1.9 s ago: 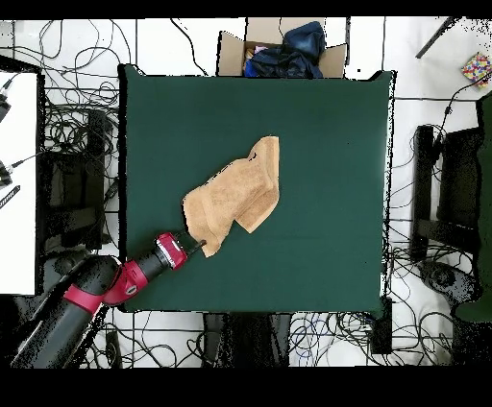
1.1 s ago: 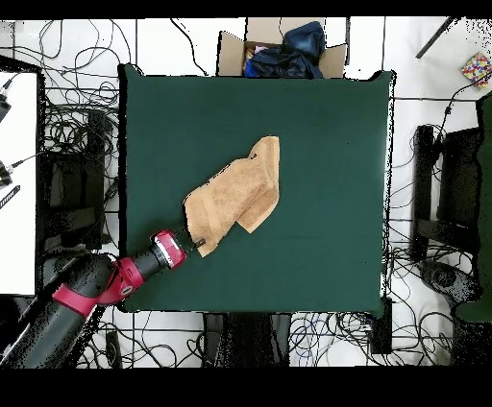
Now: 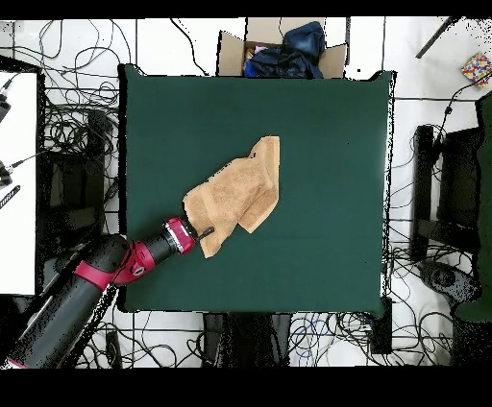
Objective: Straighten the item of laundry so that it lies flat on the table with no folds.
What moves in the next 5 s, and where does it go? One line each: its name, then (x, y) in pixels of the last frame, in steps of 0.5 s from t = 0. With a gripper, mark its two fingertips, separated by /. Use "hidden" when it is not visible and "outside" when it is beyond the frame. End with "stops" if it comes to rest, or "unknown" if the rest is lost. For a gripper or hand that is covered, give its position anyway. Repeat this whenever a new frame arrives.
gripper: (203, 216)/(210, 227) (203, 215)/(210, 226) (204, 215)/(210, 226) (199, 220)/(205, 231) (190, 233)/(195, 245) (183, 238)/(187, 251) (181, 238)/(185, 251) (181, 238)/(185, 250) (182, 236)/(186, 248) (186, 231)/(189, 243) (189, 227)/(191, 240)

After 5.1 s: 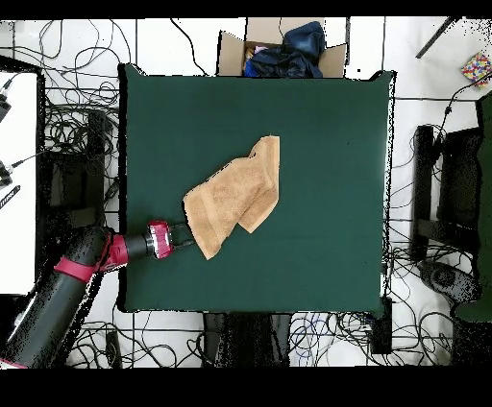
gripper: (189, 227)/(191, 240) (190, 226)/(192, 239) (191, 225)/(192, 238) (190, 211)/(192, 224) (180, 175)/(186, 186) (169, 159)/(177, 170) (168, 159)/(177, 169) (168, 159)/(177, 169) (170, 161)/(178, 171) (177, 164)/(183, 176) (179, 162)/(184, 174)

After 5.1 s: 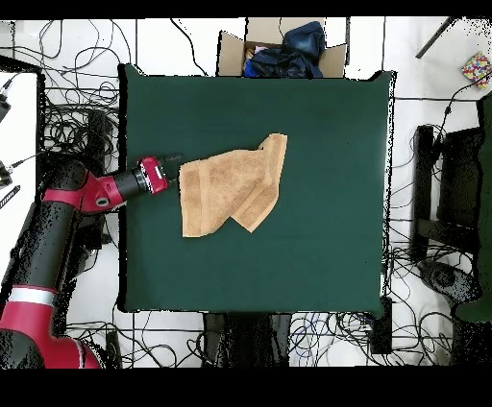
gripper: (179, 159)/(185, 172) (179, 157)/(185, 170) (179, 157)/(185, 169) (179, 155)/(184, 167) (177, 147)/(184, 159) (175, 141)/(183, 152) (181, 148)/(181, 148) (182, 148)/(182, 148) (183, 152)/(183, 152) (187, 171)/(187, 171) (191, 199)/(191, 199)

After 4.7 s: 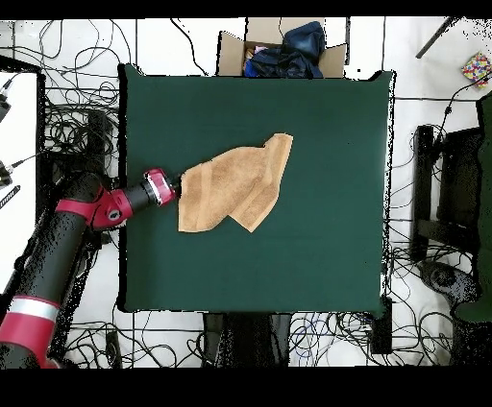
gripper: (187, 174)/(187, 174) (191, 200)/(191, 200) (196, 227)/(196, 227) (188, 243)/(188, 243) (182, 253)/(182, 253) (173, 249)/(179, 263) (169, 250)/(175, 264) (163, 240)/(170, 253) (166, 235)/(173, 247) (177, 228)/(183, 240) (186, 223)/(190, 235)

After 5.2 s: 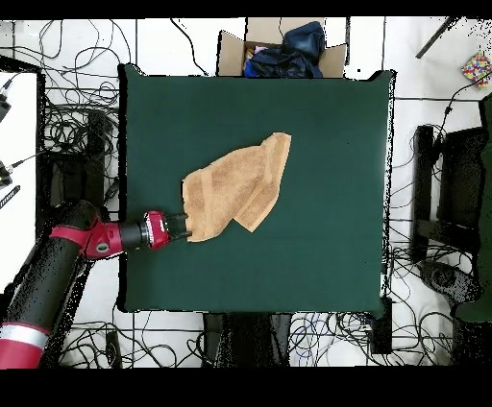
tan towel: (235, 187) (235, 187) (235, 187) (235, 187) (235, 187) (235, 187) (236, 187) (238, 186) (243, 184) (246, 183) (249, 183)
gripper: (186, 219)/(189, 231) (177, 212)/(180, 224) (163, 211)/(166, 222) (157, 205)/(162, 216) (157, 204)/(162, 214) (159, 199)/(165, 210) (169, 186)/(177, 195) (186, 188)/(193, 196) (199, 189)/(207, 198) (203, 187)/(210, 196) (216, 197)/(223, 206)

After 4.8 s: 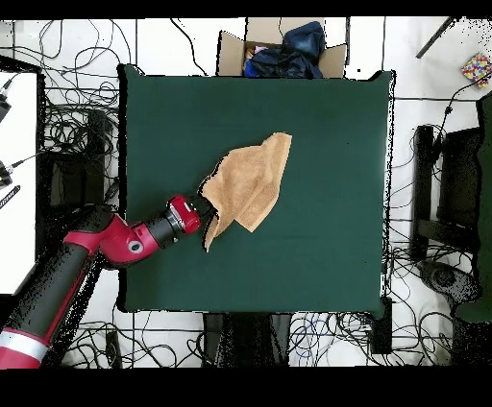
tan towel: (248, 183) (251, 183) (251, 186) (249, 189) (248, 190) (248, 190) (240, 199) (234, 204) stops
gripper: (213, 195)/(220, 204) (222, 206)/(228, 217) (230, 218)/(236, 231) (234, 224)/(240, 237) (233, 223)/(239, 237) (239, 215)/(247, 229) (248, 202)/(258, 220) (225, 215)/(230, 236) (180, 208)/(185, 226) (181, 198)/(187, 214) (181, 207)/(187, 222)

